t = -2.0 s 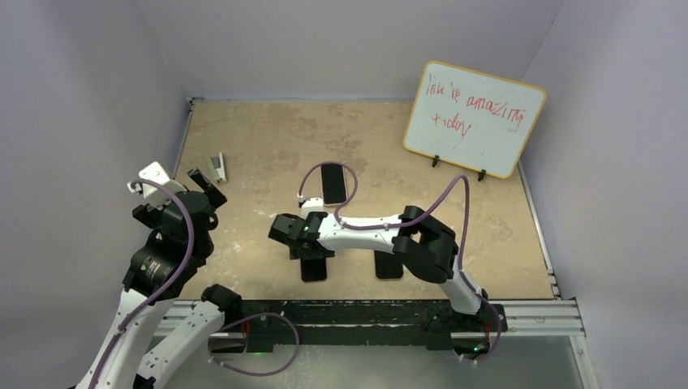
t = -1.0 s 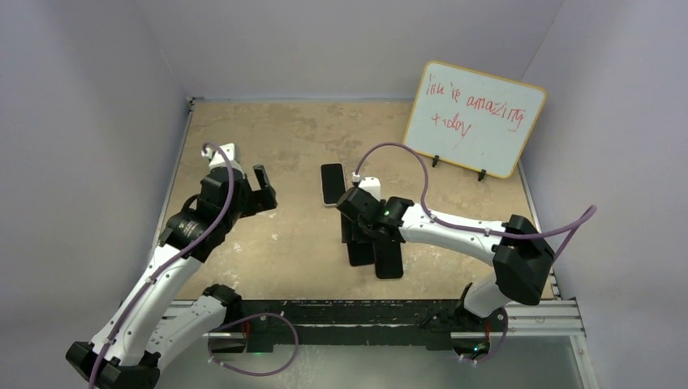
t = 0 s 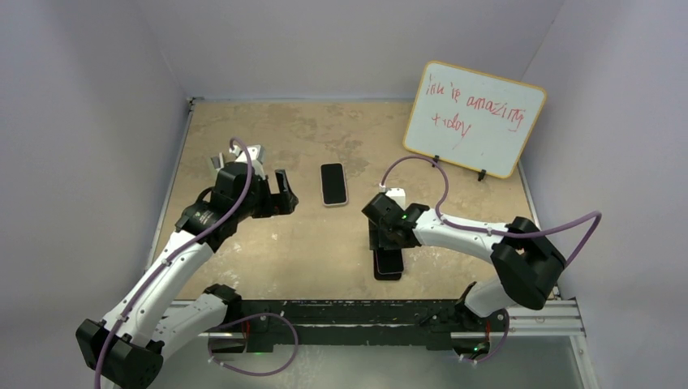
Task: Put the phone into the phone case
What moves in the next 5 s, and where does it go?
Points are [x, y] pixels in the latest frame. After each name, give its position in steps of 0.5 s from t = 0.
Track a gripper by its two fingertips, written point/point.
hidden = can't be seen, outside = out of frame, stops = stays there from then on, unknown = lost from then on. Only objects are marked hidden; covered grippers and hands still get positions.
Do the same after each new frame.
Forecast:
black phone with purple edge: [389, 249] [389, 250] [388, 250] [384, 251] [355, 255] stops
black phone case: [387, 255] [387, 256] [386, 256] [381, 256] [353, 260] stops
robot's left gripper: [266, 202]/[297, 200] [271, 206]/[300, 204] [296, 223]/[318, 221] [296, 229]/[317, 226] [299, 239]/[316, 235] [317, 255]/[329, 251] [331, 266]/[342, 262] [338, 268]/[343, 266] [332, 264]/[340, 262] [338, 264]/[346, 263] [338, 265]/[345, 263]
robot's right gripper: [377, 244]/[399, 243] [375, 242]/[404, 243] [385, 245]/[411, 249] [370, 247]/[392, 249] [345, 253]/[366, 253] [355, 257]/[369, 257] [358, 259]/[364, 259] [351, 266]/[356, 266] [361, 257]/[368, 257] [361, 263]/[365, 263] [359, 266]/[366, 267]

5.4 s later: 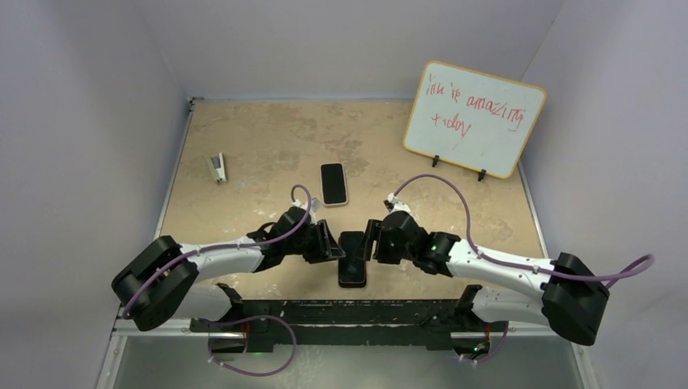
black phone with purple edge: [351, 258] [351, 258] [348, 257] [343, 256] [340, 256] [337, 256] [334, 257] [340, 257] [343, 257] [342, 238] [341, 221]
black phone case: [351, 261] [351, 261] [348, 260] [343, 258] [340, 258] [338, 258] [337, 259] [341, 259] [344, 258] [342, 238] [341, 221]
robot's left gripper: [336, 256]/[344, 254] [336, 258]/[342, 257] [336, 260]/[340, 259] [332, 262]/[336, 260] [328, 263]/[332, 262] [327, 263]/[331, 262] [328, 262]/[332, 261] [330, 262]/[334, 261] [328, 256]/[334, 254] [316, 185]/[333, 181] [316, 198]/[332, 193]
robot's right gripper: [355, 252]/[372, 255] [348, 253]/[369, 257] [343, 252]/[361, 258] [340, 247]/[354, 253] [337, 253]/[343, 256] [333, 262]/[337, 264] [331, 262]/[339, 264] [333, 260]/[344, 263] [344, 261]/[346, 261] [346, 221]/[349, 219] [345, 229]/[347, 227]

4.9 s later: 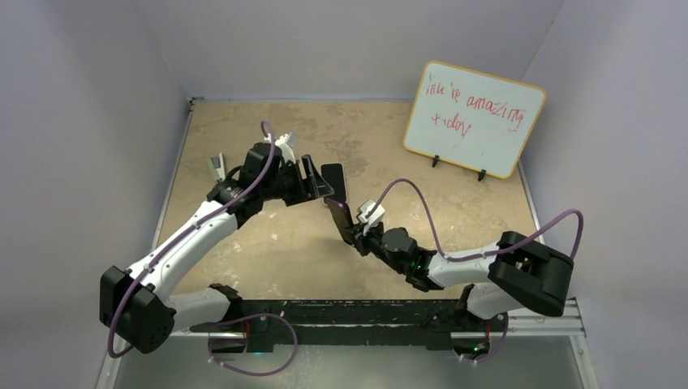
black phone with purple edge: [341, 221] [343, 223] [343, 224] [344, 225] [345, 226] [346, 227] [347, 228] [348, 235] [349, 242] [349, 250] [344, 261]
black phone case: [341, 221] [343, 223] [343, 224] [344, 225] [345, 226] [346, 227] [347, 228] [348, 235] [349, 242] [349, 250] [344, 261]
robot's left gripper: [316, 195]/[332, 190] [318, 205]/[333, 200] [322, 207]/[334, 202] [324, 207]/[335, 202] [328, 209]/[339, 204] [329, 217]/[343, 209] [332, 222]/[344, 214] [338, 230]/[348, 223] [329, 212]/[348, 206] [327, 199]/[337, 217] [336, 221]/[336, 236]
robot's right gripper: [345, 228]/[347, 226] [344, 229]/[347, 227] [345, 232]/[347, 230] [344, 232]/[347, 230] [343, 234]/[346, 231] [344, 237]/[347, 234] [343, 237]/[348, 234] [343, 243]/[350, 238] [346, 242]/[348, 241] [344, 262]/[345, 260] [340, 276]/[341, 274]

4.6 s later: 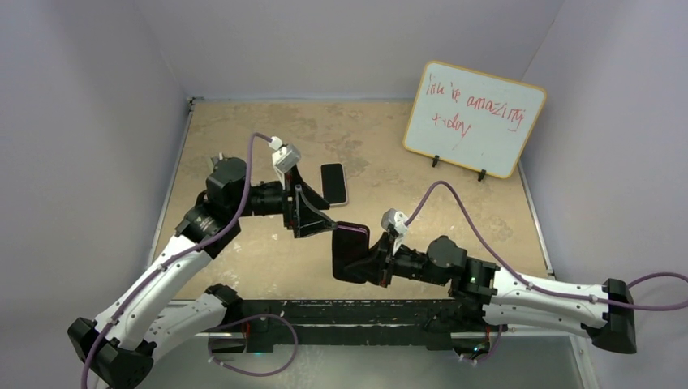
black phone with purple edge: [350, 253] [344, 260] [343, 254] [345, 246] [342, 244] [339, 243] [339, 246] [338, 243] [337, 229] [335, 227] [330, 224]
black phone case: [350, 253] [344, 260] [343, 254] [345, 246] [342, 244] [339, 243] [339, 246] [338, 243] [337, 229] [335, 227] [330, 224]
robot's left gripper: [330, 204]/[337, 223] [336, 226]/[335, 233] [334, 222]/[335, 224] [328, 221]/[336, 233] [336, 232]/[336, 233] [336, 231]/[336, 233] [335, 234]/[335, 236] [334, 232]/[335, 234] [333, 217]/[333, 219] [331, 214]/[332, 215] [326, 212]/[328, 213]
robot's right gripper: [345, 267]/[346, 264] [340, 276]/[340, 273] [337, 269]/[338, 268] [337, 259]/[337, 257] [332, 259]/[334, 255] [341, 245]/[353, 231] [353, 230]/[356, 228] [353, 228]/[354, 227] [342, 241]/[353, 230] [341, 242]/[342, 241] [337, 239]/[343, 238]

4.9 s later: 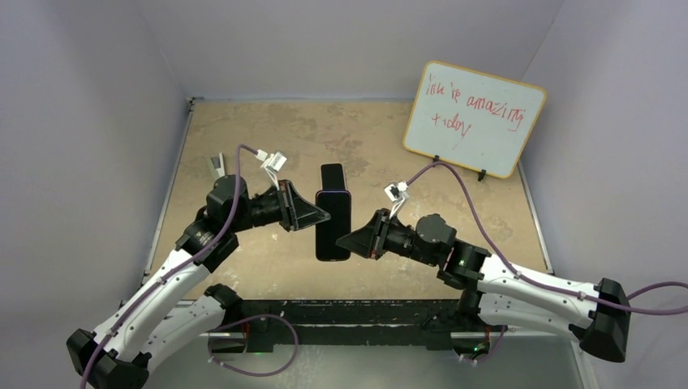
black phone with purple edge: [333, 226] [309, 216] [301, 201] [299, 215] [295, 219] stops
black phone case: [333, 226] [309, 216] [301, 201] [299, 215] [295, 219] stops
robot's left gripper: [327, 213]/[328, 213] [304, 207]/[307, 207] [297, 191]/[299, 189] [289, 209]/[295, 204] [271, 206]/[293, 194] [268, 190]/[290, 188] [279, 191]/[280, 191] [292, 199]/[293, 199] [292, 200]/[293, 200] [282, 157]/[307, 154] [273, 177]/[298, 181]
robot's right gripper: [338, 240]/[340, 238] [340, 236]/[359, 234] [346, 236]/[366, 234] [349, 236]/[370, 236] [357, 230]/[383, 237] [366, 211]/[395, 219] [358, 212]/[385, 213] [358, 216]/[385, 216] [361, 217]/[388, 217] [365, 218]/[393, 218] [376, 208]/[405, 214]

